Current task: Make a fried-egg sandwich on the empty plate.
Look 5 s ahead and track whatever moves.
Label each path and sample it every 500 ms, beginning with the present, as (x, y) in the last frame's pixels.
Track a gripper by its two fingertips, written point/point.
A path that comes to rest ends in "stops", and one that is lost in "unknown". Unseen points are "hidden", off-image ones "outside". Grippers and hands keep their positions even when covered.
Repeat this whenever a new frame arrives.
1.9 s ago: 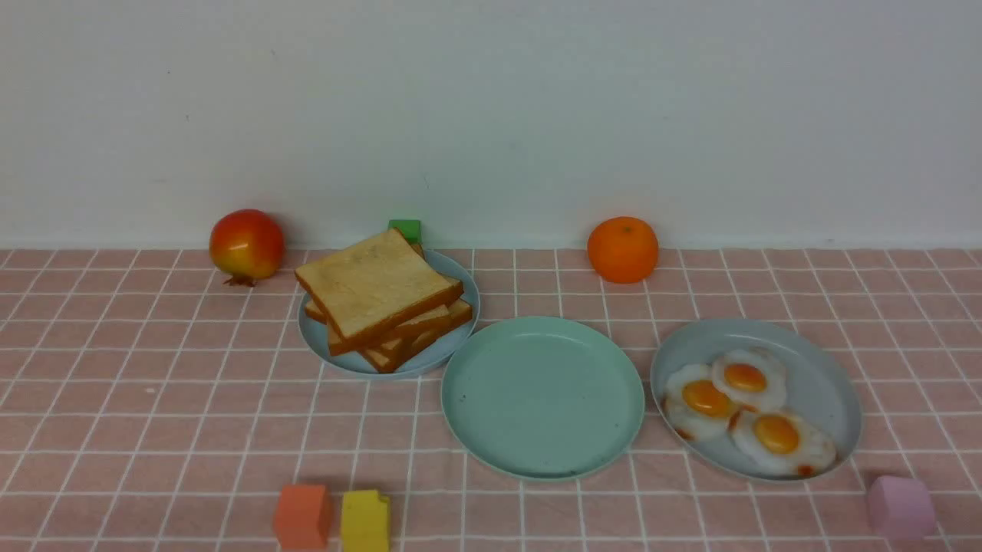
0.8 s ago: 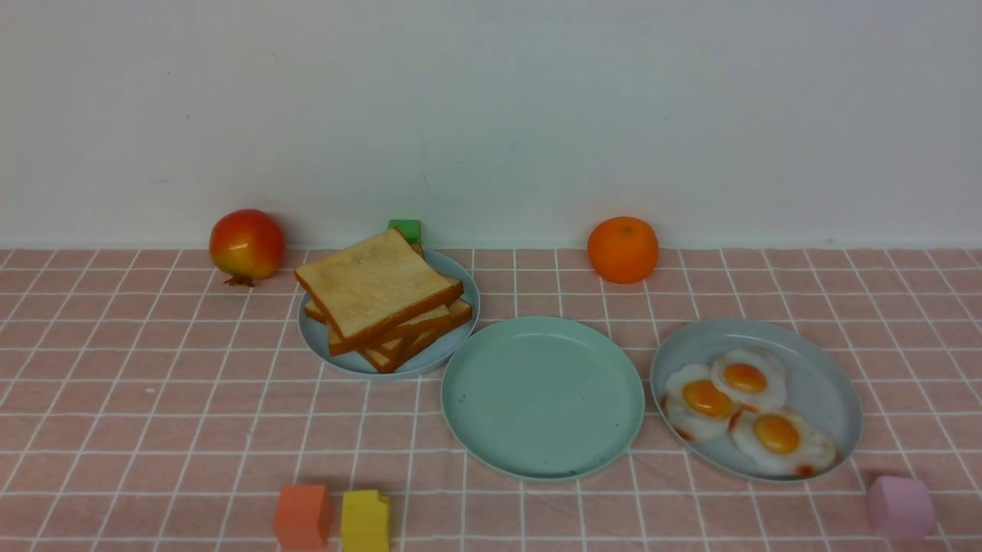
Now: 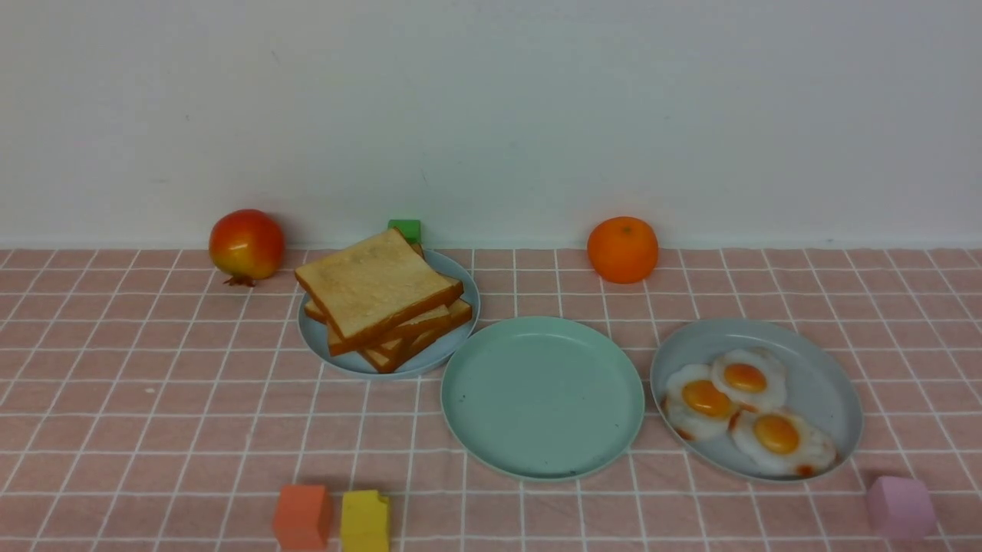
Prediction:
toast slice: (377, 287) (377, 287) (377, 287) (377, 287) (377, 287) (377, 287) (377, 287) (377, 287) (377, 287) (377, 287) (386, 224)
robot's left gripper: outside outside outside outside outside (19, 258)/(53, 240) (186, 291)/(216, 276) (254, 273)/(292, 251) (301, 293)/(333, 265) (304, 278)/(325, 261) (303, 221)/(313, 215)
robot's right gripper: outside outside outside outside outside outside (934, 389)/(971, 399) (854, 391)/(884, 398) stops

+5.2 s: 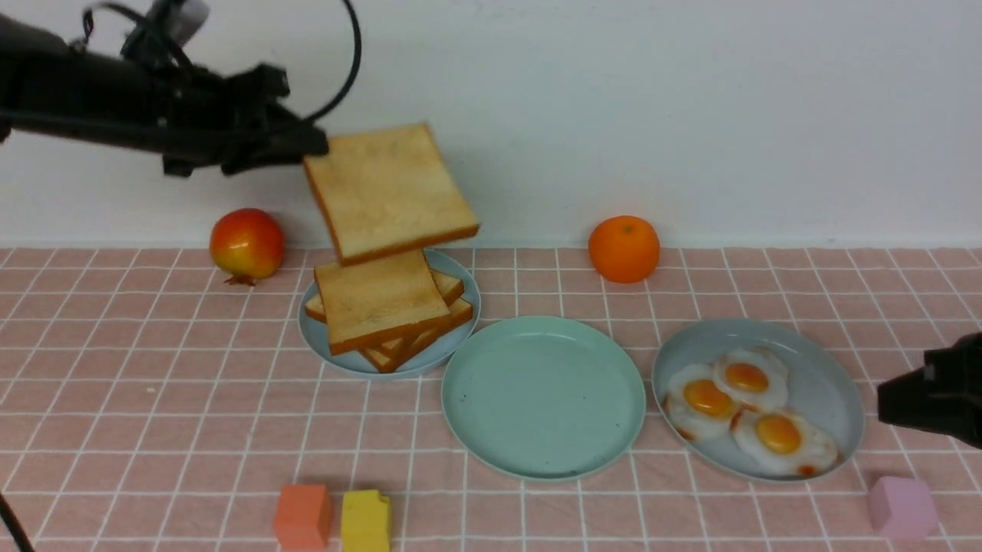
toast slice: (390, 193) (539, 337) (539, 369) (540, 400) stops
fried egg: (749, 379) (749, 379) (749, 379) (749, 379) (749, 379) (749, 379) (749, 379) (745, 378) (724, 373) (729, 382) (726, 386)
robot's left gripper: (320, 153)/(329, 146) (483, 270)/(493, 267) (482, 326)/(493, 323) (459, 320)/(510, 314) (409, 225)/(469, 227) (389, 180)/(453, 182) (394, 187)/(458, 187) stops
robot's right gripper: (874, 403)/(906, 409) (970, 420)/outside (969, 420)/outside (870, 363)/(947, 381) (755, 332)/(832, 351) (727, 353)/(793, 379) (742, 325)/(803, 356) (732, 348)/(789, 377) (755, 365)/(757, 366) stops

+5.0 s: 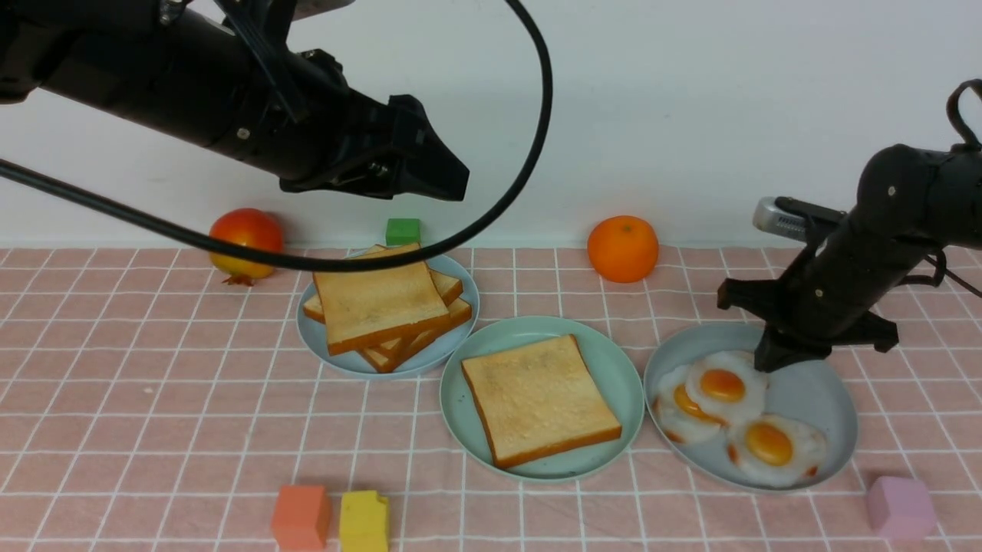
toast slice: (381, 299) (381, 299) (381, 299) (381, 299) (381, 299) (381, 297) (382, 295) (383, 289) (387, 254) (462, 293) (548, 350)
fried egg: (726, 386) (674, 361) (559, 355) (539, 389) stops
robot's left gripper: (399, 184)/(463, 184) (399, 185)/(463, 185) (400, 193)/(464, 193) (400, 193)/(464, 193) (265, 236)/(330, 209) (313, 355)/(366, 321) (327, 360)/(369, 329) (348, 352)/(356, 346) (348, 316)/(357, 310) (457, 348)/(466, 345) (502, 405)/(511, 401)
robot's right gripper: (759, 363)/(760, 364) (715, 329)/(716, 329) (582, 332)/(583, 332) (554, 346)/(580, 355) (621, 254)/(668, 260) (626, 261)/(677, 260) (626, 267)/(677, 265) (629, 277)/(680, 276) (628, 275)/(680, 275) (705, 276)/(751, 270) (808, 315)/(808, 315)

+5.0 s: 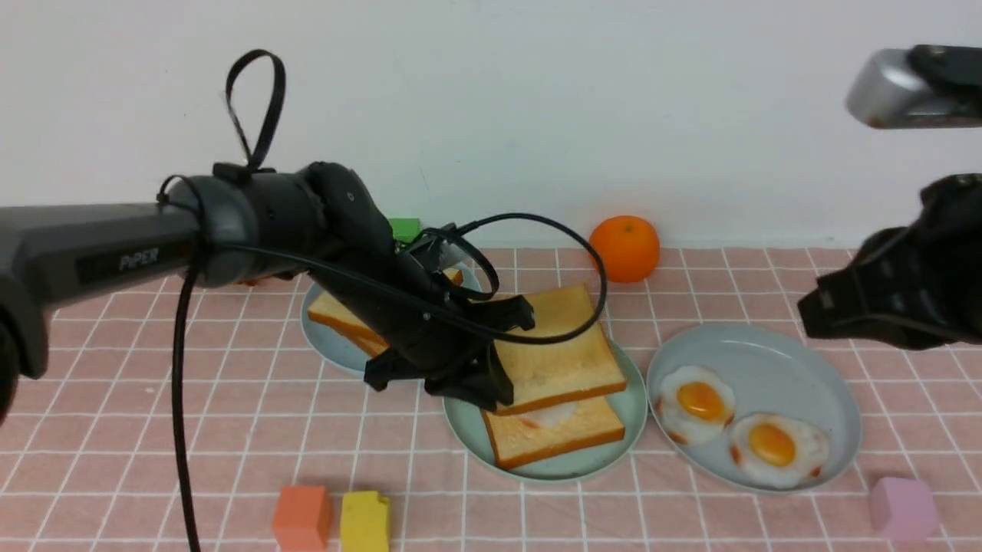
toast slice: (548, 350) (546, 364) (546, 378) stops
robot's left gripper: (502, 404)/(512, 400) (501, 416)/(510, 412) (487, 429)/(523, 413) (420, 384)/(487, 369) (363, 306)/(379, 305) outside outside outside outside stops
robot's right gripper: (807, 316)/(807, 316) (812, 302)/(812, 302) (812, 301)/(813, 301) (894, 252)/(895, 252) outside outside stops

